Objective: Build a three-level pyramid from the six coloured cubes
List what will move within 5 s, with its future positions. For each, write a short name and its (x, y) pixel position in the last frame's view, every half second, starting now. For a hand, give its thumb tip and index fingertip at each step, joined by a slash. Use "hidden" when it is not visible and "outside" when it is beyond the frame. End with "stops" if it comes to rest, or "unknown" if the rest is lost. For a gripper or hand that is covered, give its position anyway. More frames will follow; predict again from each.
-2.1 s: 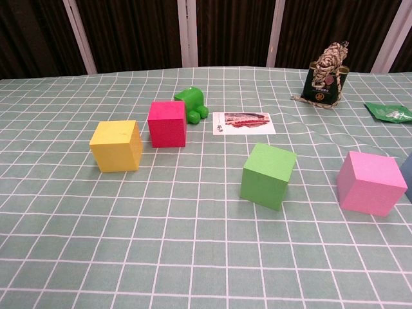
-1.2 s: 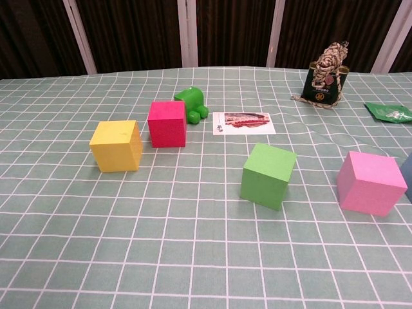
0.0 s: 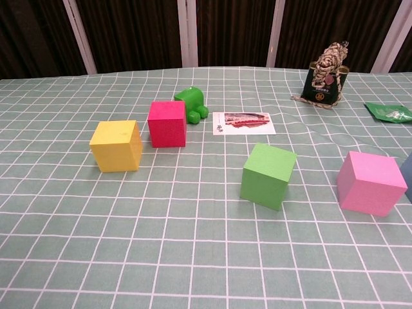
light blue cube: hidden hidden hidden hidden (1, 183) (97, 162) (171, 169) (197, 174) (194, 174) stops
left robot hand: outside outside outside outside outside (63, 169)/(79, 129) (145, 174)/(157, 138) (175, 177)/(183, 144) (172, 177)/(179, 145) (171, 181)/(180, 146) (166, 173)/(185, 125)

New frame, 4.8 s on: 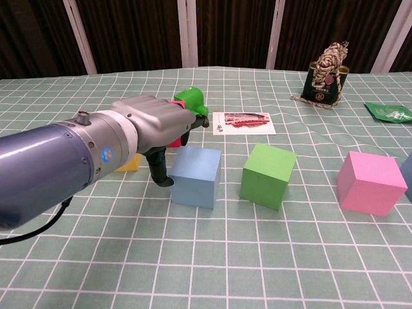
left robot hand: (172, 182)/(183, 144) (156, 160)/(188, 97) (148, 148)/(190, 71) outside outside outside outside outside outside outside outside
right robot hand: outside outside outside outside outside (350, 163)/(312, 95) (285, 178)/(266, 129) (258, 183)/(245, 129) (271, 183)/(261, 131) (279, 185)/(274, 143) (268, 185)/(268, 143)

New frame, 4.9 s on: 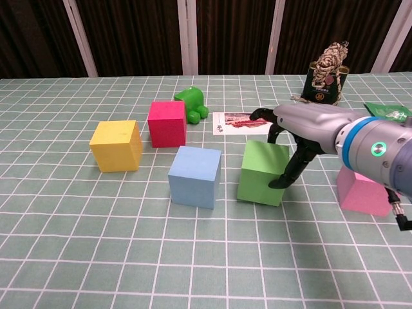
green cube: (263, 173) (251, 174) (248, 178) (249, 180) (249, 181) (249, 181) (251, 180) (252, 178) stops
right robot hand: (270, 185)/(270, 143) (260, 187)/(258, 144) (256, 192)/(252, 148) (256, 194)/(253, 151) (256, 195)/(253, 152) (257, 195)/(253, 151) (260, 194)/(255, 150) (262, 193)/(255, 149) (264, 193)/(256, 149) (267, 194)/(256, 149) (267, 195)/(250, 146)

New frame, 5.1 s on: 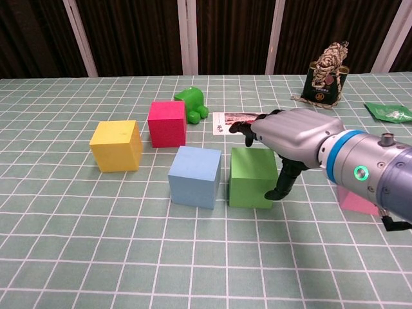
light blue cube: (195, 177) (195, 177) (195, 177) (195, 177) (195, 177) (195, 177) (195, 177) (195, 177) (204, 178) (206, 178) (209, 178)
left robot hand: outside outside outside outside (14, 171)/(66, 122) (78, 190)/(126, 149) (103, 201)/(147, 164) (126, 211)/(166, 177) (142, 214)/(179, 182) (144, 214)/(181, 182) (148, 214)/(185, 182)
right robot hand: (267, 196)/(248, 145) (271, 182)/(234, 112) (380, 147)/(346, 63) outside outside outside outside outside outside outside outside

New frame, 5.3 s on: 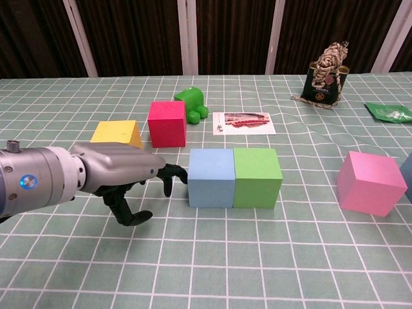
pink cube: (370, 183) (370, 183) (370, 183) (370, 183) (370, 183) (370, 183) (365, 182) (355, 178) (337, 172) (324, 173) (317, 175)
left robot hand: (151, 214)/(187, 182) (114, 195)/(161, 138) outside outside outside outside outside outside outside outside outside
right robot hand: outside outside outside (411, 183)/(384, 114) (408, 188)/(382, 133) (398, 194)/(377, 152) (386, 194)/(370, 153) (375, 191)/(362, 151) (360, 183)/(341, 142) (346, 184)/(325, 144) (338, 185)/(317, 145)

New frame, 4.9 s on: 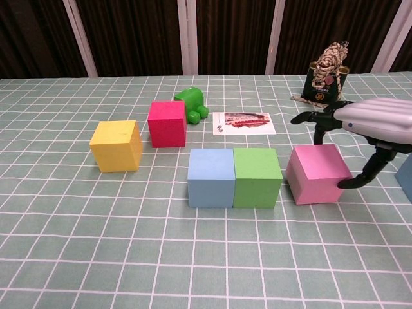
pink cube: (318, 174) (314, 175) (311, 174) (309, 173) (307, 173) (302, 173) (300, 174) (300, 175) stops
right robot hand: (339, 185)/(317, 145) (335, 185)/(314, 146) (330, 184)/(310, 145) (327, 184)/(307, 144) (325, 182)/(305, 143) (320, 183)/(301, 143) (317, 184)/(298, 145) (317, 186)/(299, 146) (318, 186)/(301, 147) stops

